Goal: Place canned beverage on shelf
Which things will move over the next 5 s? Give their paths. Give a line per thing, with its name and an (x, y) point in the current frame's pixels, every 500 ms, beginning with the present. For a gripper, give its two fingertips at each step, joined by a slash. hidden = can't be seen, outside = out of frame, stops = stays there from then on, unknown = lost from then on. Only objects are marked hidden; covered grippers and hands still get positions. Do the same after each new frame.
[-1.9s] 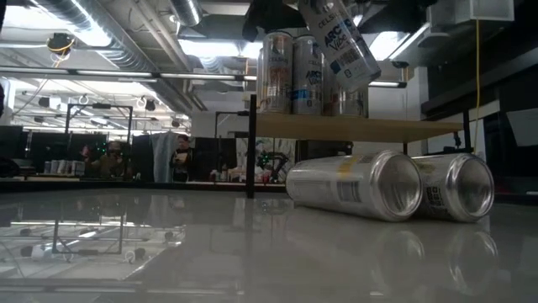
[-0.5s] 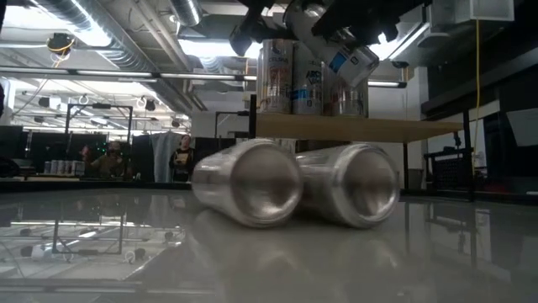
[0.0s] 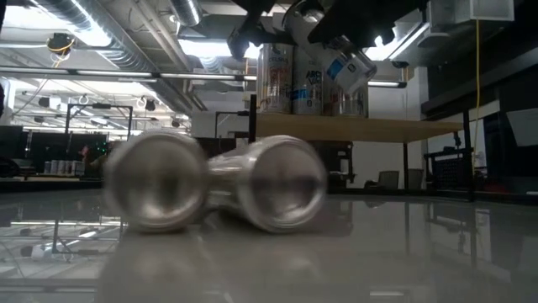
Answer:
blue-banded Arctic Vibe can: (330, 46) (330, 45) (331, 43) (331, 39) (331, 39) (333, 42) (344, 37) (375, 11) (394, 4) (395, 21) (392, 51)
yellow-banded Tropical Vibe can: (156, 181) (45, 178) hidden hidden hidden hidden hidden hidden hidden hidden hidden
silver can with black print: (262, 183) (129, 181) hidden hidden hidden hidden hidden hidden hidden hidden hidden
robot's left gripper: (300, 40)/(319, 13) (301, 41)/(324, 11) (297, 21)/outside (296, 19)/outside (295, 20)/outside (300, 21)/outside (301, 23)/outside stops
robot's right gripper: (309, 41)/(327, 52) (312, 42)/(324, 50) (315, 29)/(324, 40) (317, 32)/(325, 43) (317, 33)/(325, 44) (317, 35)/(326, 45) (323, 27)/(332, 39) outside/(363, 12) outside outside/(388, 11) (384, 39)/(393, 47)

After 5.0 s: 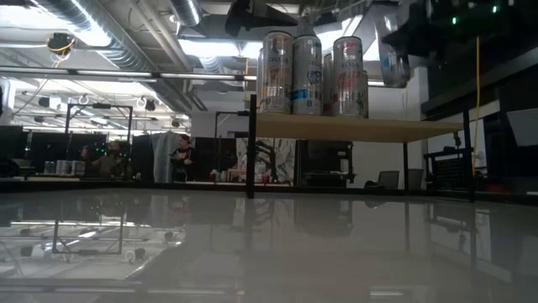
blue-banded Arctic Vibe can: (392, 51) (399, 75) (398, 92) stops
robot's right gripper: (384, 39)/(393, 47) (391, 65)/(400, 73) (389, 84)/(398, 91) (391, 90)/(400, 98) (390, 92)/(401, 101) (389, 89)/(399, 99) (388, 68)/(398, 79) (388, 38)/(398, 49) outside outside (416, 37)/(417, 57)

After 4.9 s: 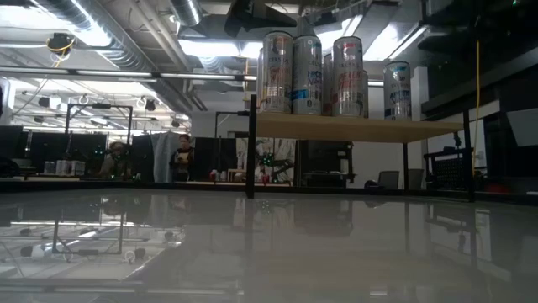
blue-banded Arctic Vibe can: (398, 95) (398, 95) (391, 97) (384, 100) stops
robot's left gripper: (298, 23)/outside (298, 23)/outside (298, 23)/outside (298, 23)/outside (312, 12)/outside (244, 32)/outside outside outside outside outside outside
robot's right gripper: (418, 22)/(417, 44) (403, 73)/(408, 89) (391, 88)/(399, 100) (384, 96)/(393, 106) (388, 89)/(396, 102) (388, 54)/(390, 73) (386, 37)/(384, 62) (394, 20)/(387, 50) (390, 29)/(382, 58) (385, 38)/(379, 66) (385, 39)/(379, 67)

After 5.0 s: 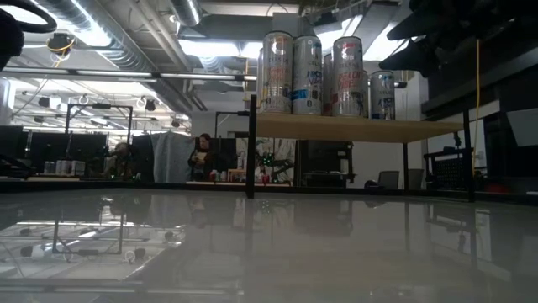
yellow-banded Tropical Vibe can: hidden hidden (128, 136) (337, 55) (375, 13) (375, 13) (375, 13) (374, 13) (374, 14) (371, 24) (366, 62)
robot's left gripper: outside outside (122, 159)/(165, 139) (324, 63)/(351, 30) (364, 17)/outside (364, 13)/outside (363, 13)/outside (360, 14)/outside (359, 15)/outside (354, 25)/outside (336, 73)/(375, 26)
robot's right gripper: (385, 39)/(379, 67) (386, 39)/(379, 67) (386, 39)/(379, 67) (391, 32)/(381, 63) outside/(376, 23) outside/(369, 9) outside/(354, 10) outside outside outside outside/(340, 16)

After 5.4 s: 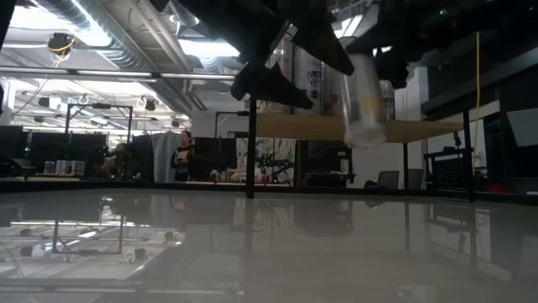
yellow-banded Tropical Vibe can: (361, 93) (370, 106) (375, 134) (374, 144) (375, 145) (379, 144) (383, 143) stops
robot's left gripper: (313, 106)/(351, 74) (296, 118)/(332, 98) (290, 115)/(327, 99) (290, 115)/(327, 99) (290, 115)/(327, 99) (290, 115)/(327, 99) (290, 116)/(329, 96) (291, 118)/(333, 90) (315, 136)/(359, 105) (315, 138)/(359, 109) (318, 134)/(360, 104)
robot's right gripper: (346, 49)/(346, 72) (353, 68)/(362, 80) (354, 90)/(366, 98) (353, 106)/(366, 114) (353, 107)/(366, 115) (355, 113)/(367, 125) (362, 106)/(368, 119) (392, 103)/(390, 116) (411, 109)/(396, 115) (415, 108)/(397, 115) (426, 106)/(403, 117)

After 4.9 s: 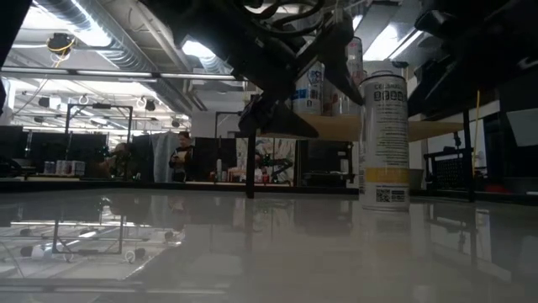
yellow-banded Tropical Vibe can: (384, 143) (382, 143) (381, 143) (379, 143) (379, 143) (382, 142) (382, 142) (378, 142) (375, 143) stops
robot's left gripper: (319, 134)/(361, 104) (311, 133)/(351, 109) (307, 147)/(350, 125) (308, 142)/(352, 115) (304, 141)/(345, 118) (318, 143)/(361, 117) (320, 131)/(363, 103) (306, 130)/(347, 110) (302, 134)/(343, 117) (307, 136)/(351, 116) (309, 133)/(355, 110)
robot's right gripper: (424, 106)/(402, 117) (445, 98)/(409, 115) (440, 131)/(416, 133) (417, 103)/(398, 114) (446, 97)/(411, 116) (420, 120)/(403, 122) (414, 97)/(393, 108) (425, 90)/(397, 106) (431, 99)/(402, 113) (406, 78)/(390, 87) (371, 18)/(363, 40)

